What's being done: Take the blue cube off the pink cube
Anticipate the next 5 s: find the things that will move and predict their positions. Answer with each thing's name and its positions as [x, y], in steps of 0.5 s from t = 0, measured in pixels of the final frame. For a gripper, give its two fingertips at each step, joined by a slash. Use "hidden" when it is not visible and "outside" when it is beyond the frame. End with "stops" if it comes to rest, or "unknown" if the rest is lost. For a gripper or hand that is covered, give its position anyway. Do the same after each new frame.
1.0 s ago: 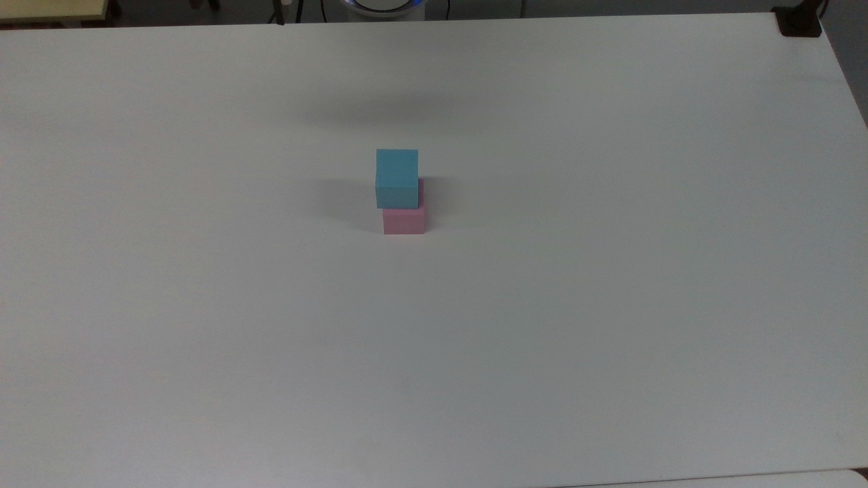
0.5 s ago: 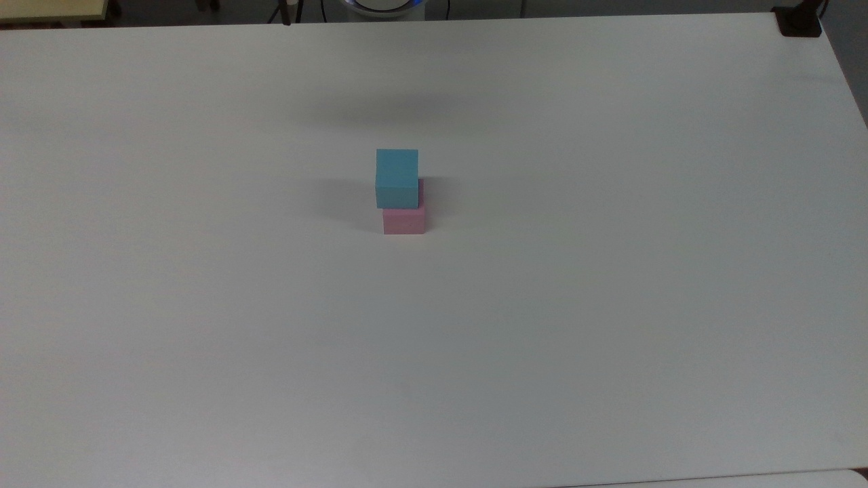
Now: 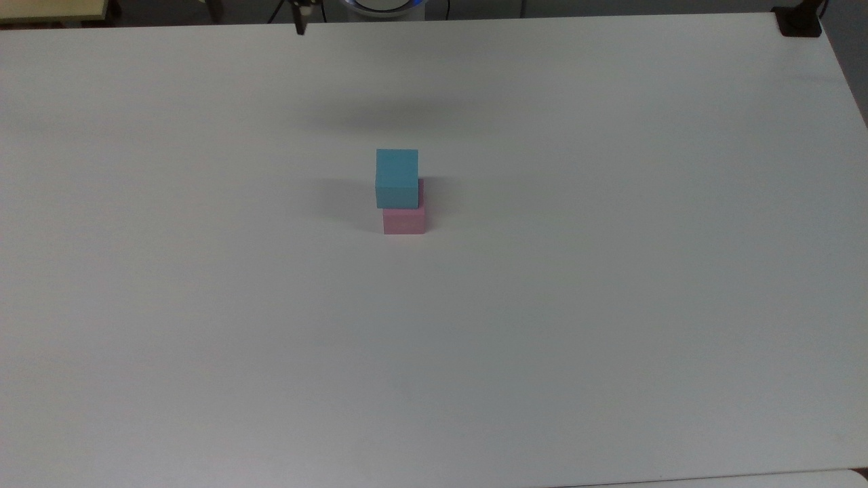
blue cube: [397, 179] [397, 179] [397, 179] [397, 179] [397, 179] [394, 179] [393, 180] [366, 173] [266, 154] [246, 150] [244, 149]
black two-finger gripper: [217, 23]/[301, 34] [282, 80]/[361, 86] [340, 144]/[412, 145] [364, 170]/[434, 170] [364, 174]/[433, 173] [365, 179]/[420, 179] [370, 180]/[413, 181] [346, 170]/[386, 174] [241, 151]/[283, 155] [223, 147]/[261, 149] [197, 139]/[257, 139]

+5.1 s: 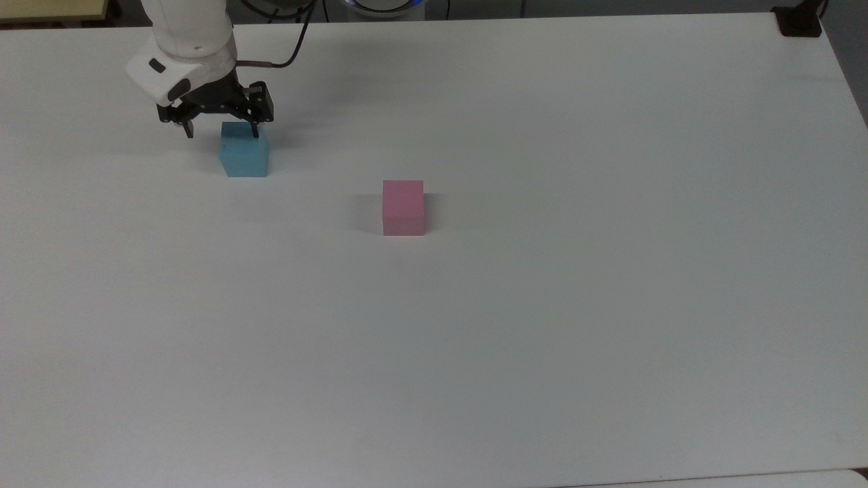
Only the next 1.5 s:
black two-finger gripper: [190, 137]/[256, 137] [191, 70]/[262, 80] [209, 25]/[286, 42] [217, 24]/[297, 38]

